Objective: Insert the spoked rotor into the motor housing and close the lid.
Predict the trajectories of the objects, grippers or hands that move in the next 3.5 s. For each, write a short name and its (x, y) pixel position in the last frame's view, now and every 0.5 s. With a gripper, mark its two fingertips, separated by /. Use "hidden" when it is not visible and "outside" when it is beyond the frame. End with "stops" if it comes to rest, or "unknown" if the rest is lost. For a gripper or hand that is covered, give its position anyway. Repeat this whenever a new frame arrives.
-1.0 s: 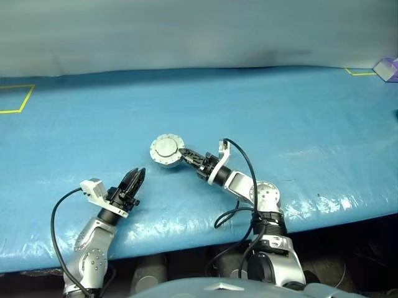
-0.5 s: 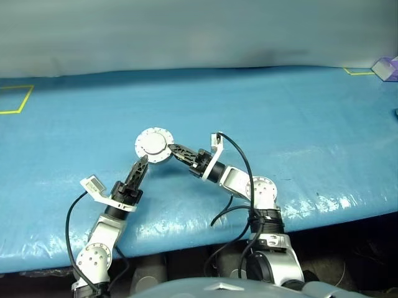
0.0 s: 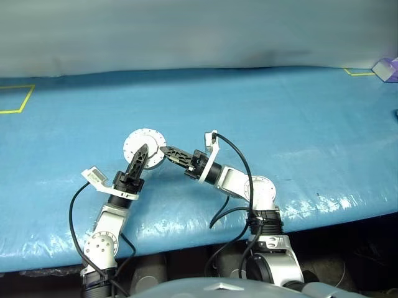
round silver motor housing: (145, 149) (144, 151) (143, 153) (140, 154) (120, 156) (76, 159) (67, 169) hidden
left gripper: (146, 144)/(144, 153) (142, 146)/(140, 156) (139, 148)/(137, 157) (135, 149)/(133, 157) (115, 150)/(116, 159) (72, 151)/(76, 164) (24, 179)/(32, 198) (103, 122)/(73, 126)
right gripper: (160, 148)/(162, 154) (158, 150)/(162, 155) (158, 151)/(161, 156) (160, 146)/(163, 153) (170, 131)/(174, 139) (173, 126)/(177, 135) (172, 131)/(175, 140) (183, 137)/(172, 141)

